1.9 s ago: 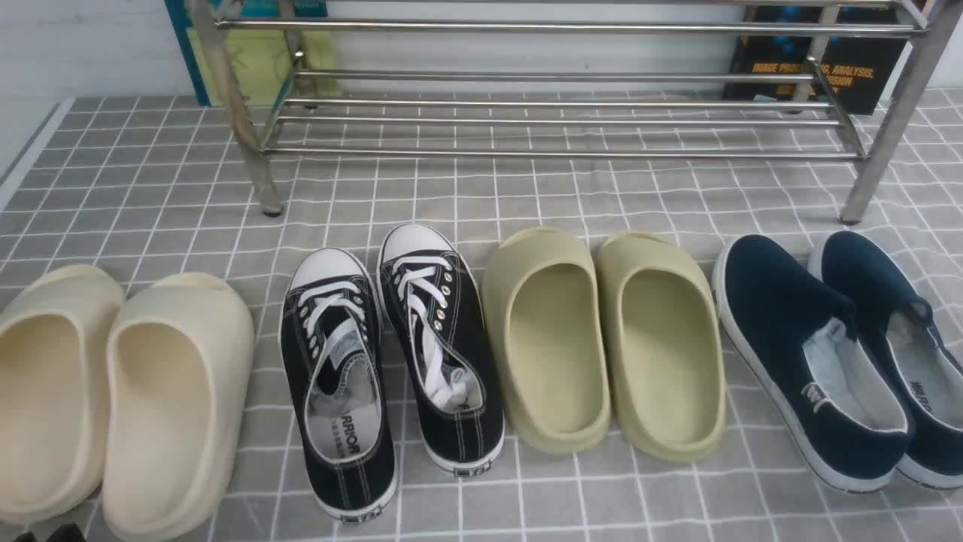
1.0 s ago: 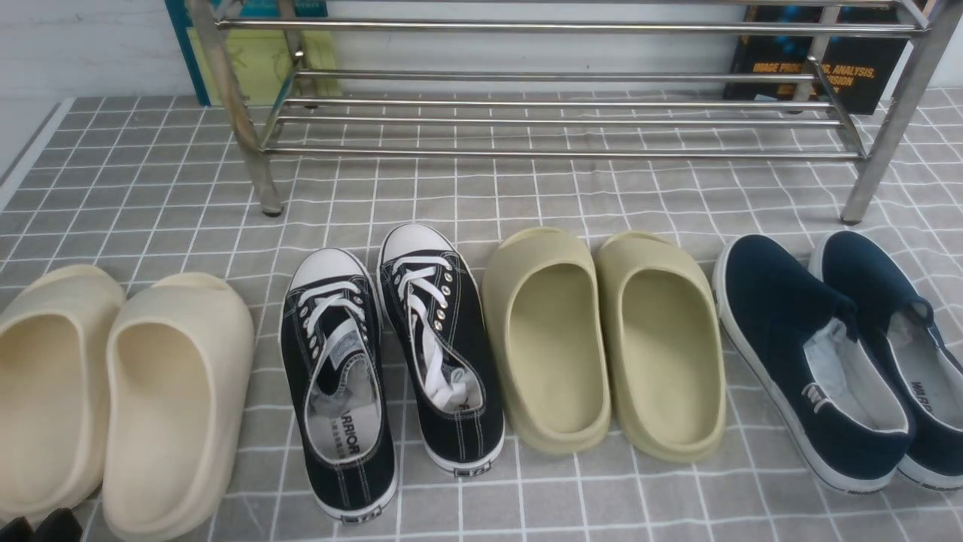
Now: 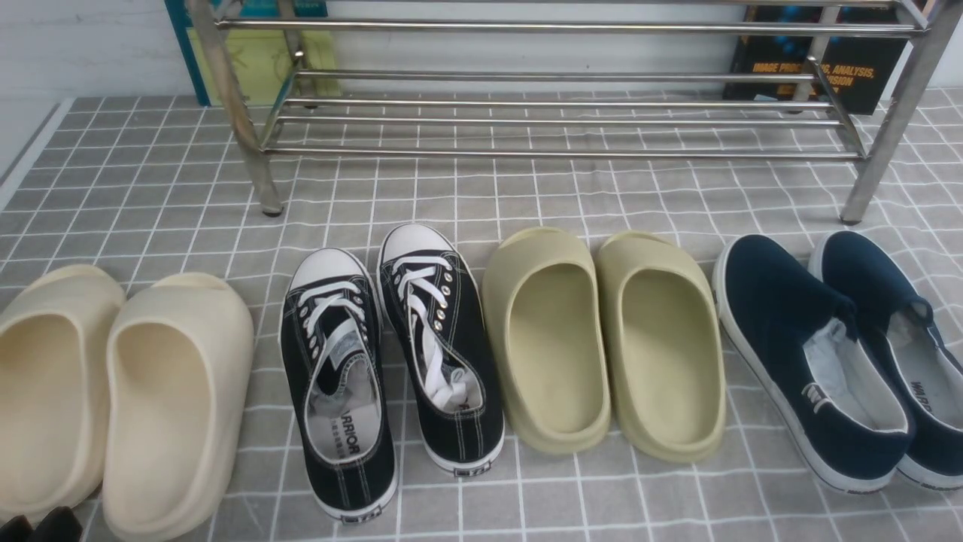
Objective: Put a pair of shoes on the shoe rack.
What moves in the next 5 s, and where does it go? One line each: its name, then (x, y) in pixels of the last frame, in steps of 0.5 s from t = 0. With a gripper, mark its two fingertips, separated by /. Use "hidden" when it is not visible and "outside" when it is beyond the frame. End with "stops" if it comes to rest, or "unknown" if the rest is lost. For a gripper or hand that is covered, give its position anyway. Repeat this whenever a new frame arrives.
black lace-up sneaker: (339, 384) (339, 384) (339, 384) (339, 384) (339, 384) (339, 384) (339, 384) (339, 384) (334, 376) (379, 169) (376, 148)
robot's left gripper: (42, 536)/(82, 528) (42, 536)/(82, 528) (44, 536)/(84, 528) (144, 512)/(149, 489) (100, 443)/(101, 424) (42, 403)/(42, 403) (246, 447)/(272, 449) (272, 429)/(322, 418) (311, 416)/(311, 416) (336, 178)/(336, 178) (356, 143)/(356, 143)

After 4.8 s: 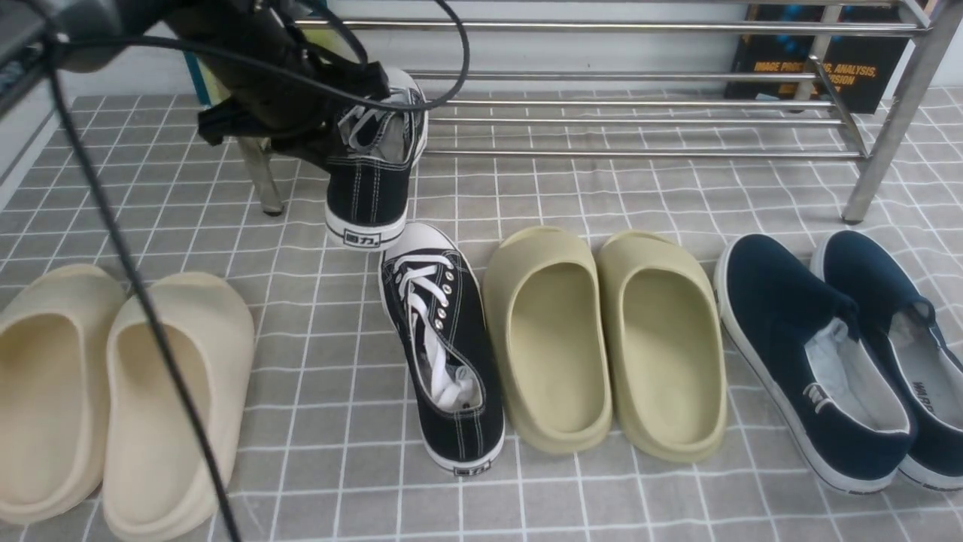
black lace-up sneaker: (376, 157) (377, 135) (378, 114) (378, 110) (380, 102) stops
black lace-up sneaker: (441, 348) (441, 348) (441, 348) (441, 348) (441, 348) (441, 348) (441, 348) (441, 348) (441, 348) (444, 348) (468, 269)
robot's left gripper: (352, 159)/(353, 159) (352, 111)/(352, 111) (344, 97)/(358, 94) (327, 175)/(351, 173) (356, 173)/(377, 168) (318, 119)/(345, 115) (333, 222)/(368, 224) (367, 405)/(402, 405) (418, 395)/(450, 390) (433, 405)/(435, 405) (423, 329)/(423, 329)

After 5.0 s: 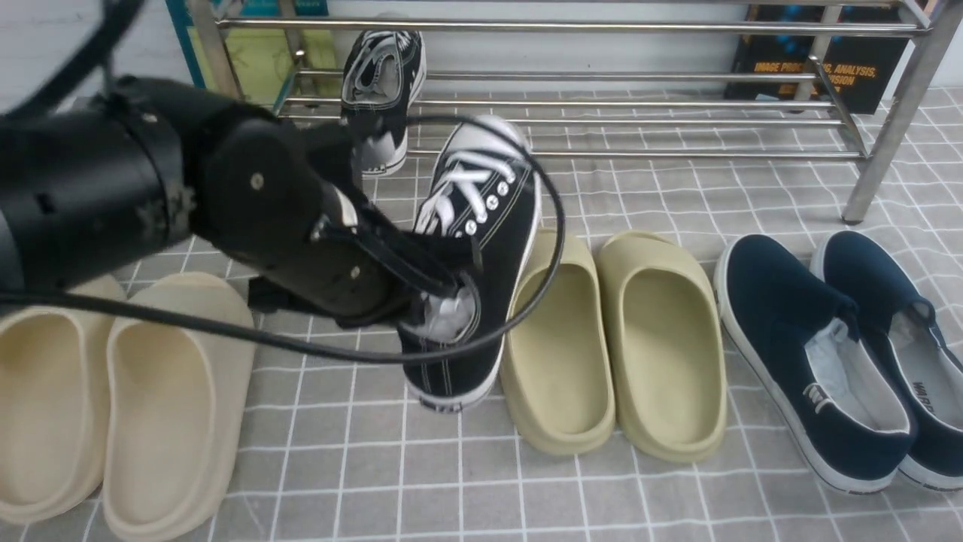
black lace-up sneaker: (469, 263) (465, 187) (463, 116) (470, 110) (462, 105) (465, 108) (464, 106) stops
robot's left gripper: (424, 320)/(424, 320) (430, 202)/(430, 201) (442, 149)/(443, 149) (450, 132)/(450, 132) (438, 120)/(447, 116) (409, 96)/(430, 93) (478, 176)/(478, 176) (459, 147)/(459, 147) outside (119, 154)/(119, 154) outside

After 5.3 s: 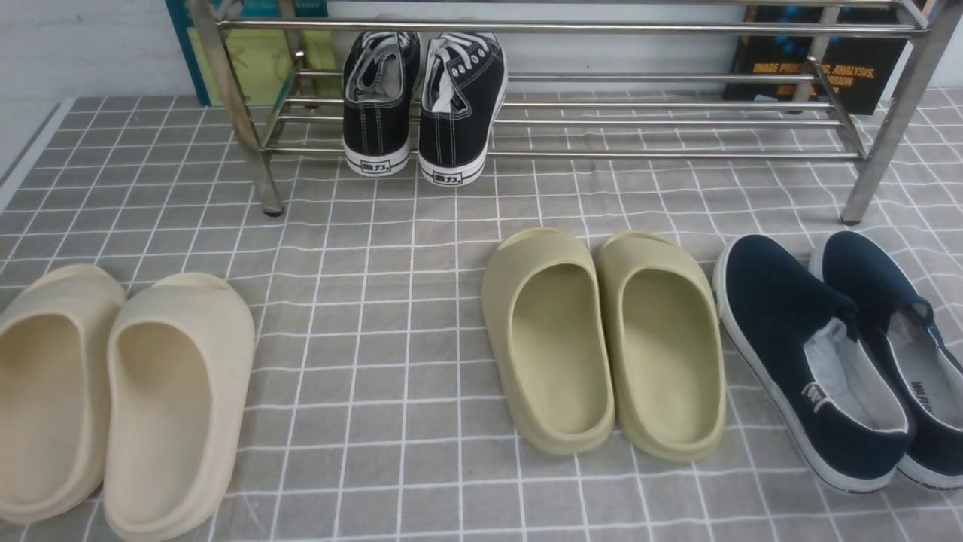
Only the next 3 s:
robot's left gripper: outside (8, 430)/(8, 430) (63, 499)/(63, 499) outside stops

